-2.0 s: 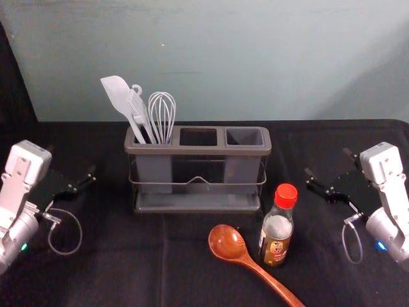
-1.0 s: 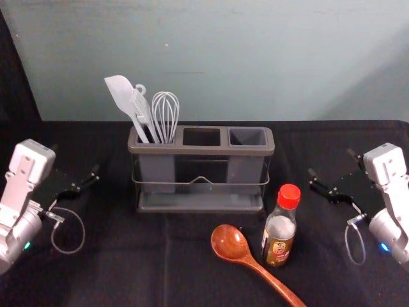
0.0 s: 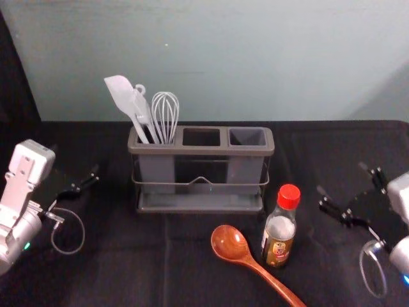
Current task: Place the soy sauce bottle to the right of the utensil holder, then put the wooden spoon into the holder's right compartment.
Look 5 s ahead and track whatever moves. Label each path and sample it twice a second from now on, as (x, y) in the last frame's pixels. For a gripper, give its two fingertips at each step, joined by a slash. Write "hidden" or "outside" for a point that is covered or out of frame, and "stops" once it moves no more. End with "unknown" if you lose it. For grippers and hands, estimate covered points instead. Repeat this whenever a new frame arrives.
soy sauce bottle with red cap: (280, 227) (280, 227) (280, 227) (280, 227) (280, 227) (285, 224) (299, 214) (309, 198) (306, 182) (295, 169) (292, 169)
robot's right gripper: (319, 189)/(359, 165) (319, 226)/(356, 197) (294, 234)/(329, 201) (269, 210)/(304, 181) (264, 200)/(291, 179) (278, 193)/(291, 182) (295, 181)/(309, 171) (306, 162)/(320, 153) (302, 146)/(315, 138) (291, 136)/(305, 128) (286, 135)/(299, 128)

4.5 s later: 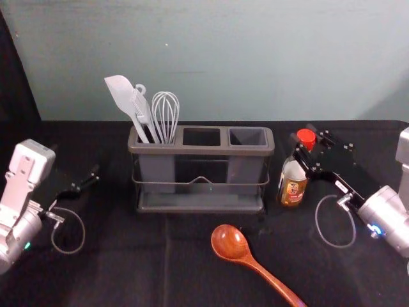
soy sauce bottle with red cap: (295, 169) (292, 169) (288, 169) stops
robot's right gripper: (291, 136)/(305, 128) (286, 135)/(299, 128) (283, 135)/(296, 127) (279, 132)/(308, 114) (251, 169)/(286, 143) (225, 210)/(257, 183) (224, 211)/(256, 183) (222, 218)/(253, 191) (221, 251)/(251, 221) (216, 258)/(244, 229) (211, 255)/(240, 228)

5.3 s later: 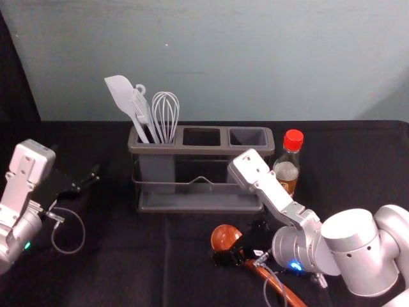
wooden spoon: (252, 263) (252, 263) (254, 260) (263, 230) (285, 183) (298, 168) (297, 169) (290, 159) (262, 111) (252, 75) (253, 63)
robot's right gripper: (211, 255)/(240, 229) (211, 257)/(240, 231) (213, 251)/(238, 229) (220, 217)/(247, 192) (249, 162)/(284, 138) (264, 146)/(302, 123) (264, 147)/(301, 124) (256, 141)/(293, 118) (222, 86)/(258, 62) (214, 45)/(252, 23) (228, 32)/(267, 16)

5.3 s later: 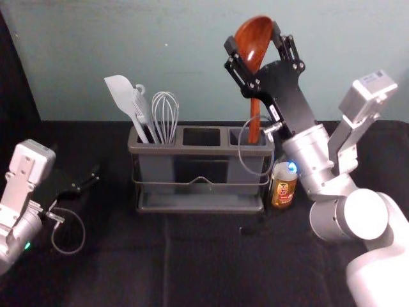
wooden spoon: (253, 68) (248, 95) (247, 113) (246, 128) (244, 137) (242, 150) (239, 151) (239, 151) (238, 151) stops
robot's right gripper: (229, 41)/(268, 27) (226, 65)/(263, 52) (227, 85)/(263, 72) (226, 101)/(261, 89) (227, 108)/(261, 95) (227, 98)/(270, 82) (248, 64)/(297, 46) (295, 46)/(346, 26) (330, 62)/(378, 42) (329, 108)/(372, 91) (312, 142)/(349, 123)

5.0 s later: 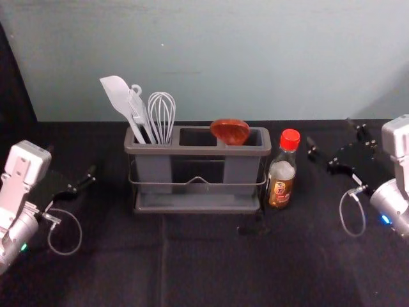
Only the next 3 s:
robot's right gripper: (312, 142)/(349, 123) (307, 154)/(343, 134) (314, 166)/(352, 146) stops

